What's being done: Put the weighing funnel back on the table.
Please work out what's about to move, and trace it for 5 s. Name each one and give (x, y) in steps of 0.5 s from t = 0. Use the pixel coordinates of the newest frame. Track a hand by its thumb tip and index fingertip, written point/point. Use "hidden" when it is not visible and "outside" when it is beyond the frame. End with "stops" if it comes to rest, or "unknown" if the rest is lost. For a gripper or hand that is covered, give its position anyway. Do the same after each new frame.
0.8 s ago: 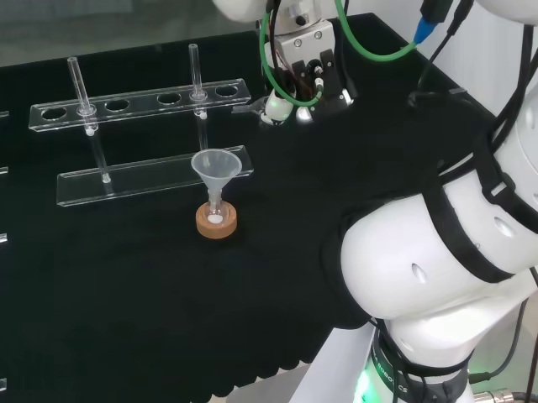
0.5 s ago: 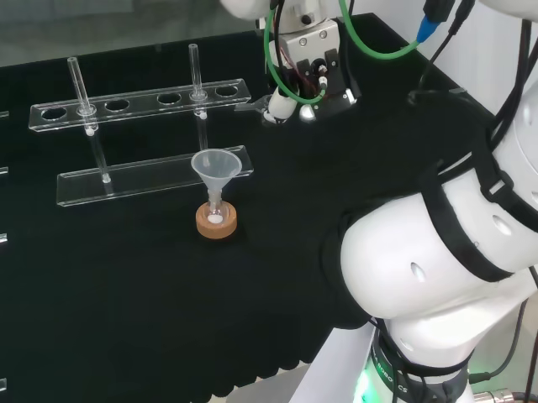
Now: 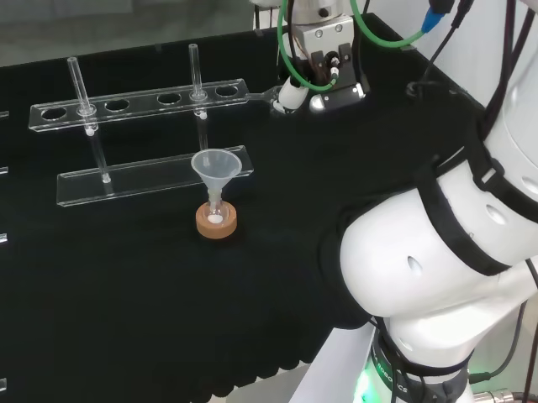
clear glass weighing funnel: (273, 96) (282, 90) (288, 89) (294, 90) (301, 98) (298, 116) (298, 128) (296, 133) (295, 137) (294, 140) (292, 142)
five-fingered robot hand: (280, 109)/(287, 86) (291, 101)/(296, 80) (296, 99)/(301, 79) (300, 99)/(306, 80) (306, 107)/(313, 88) (304, 124)/(309, 105) (303, 136)/(308, 118) (302, 141)/(306, 122) (301, 145)/(305, 126) (300, 147)/(304, 128) (299, 149)/(302, 130)

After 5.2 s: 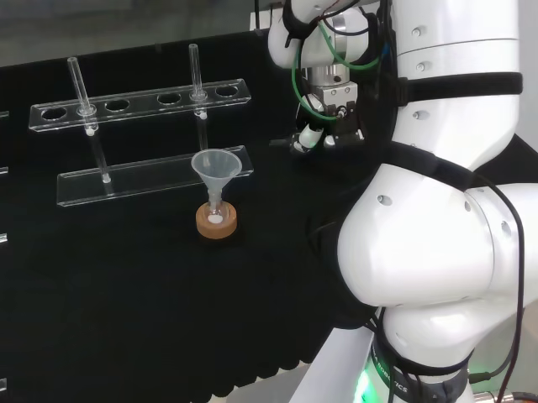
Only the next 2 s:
robot's hand: (304, 143) (304, 146) (301, 145) (295, 138) (294, 126)

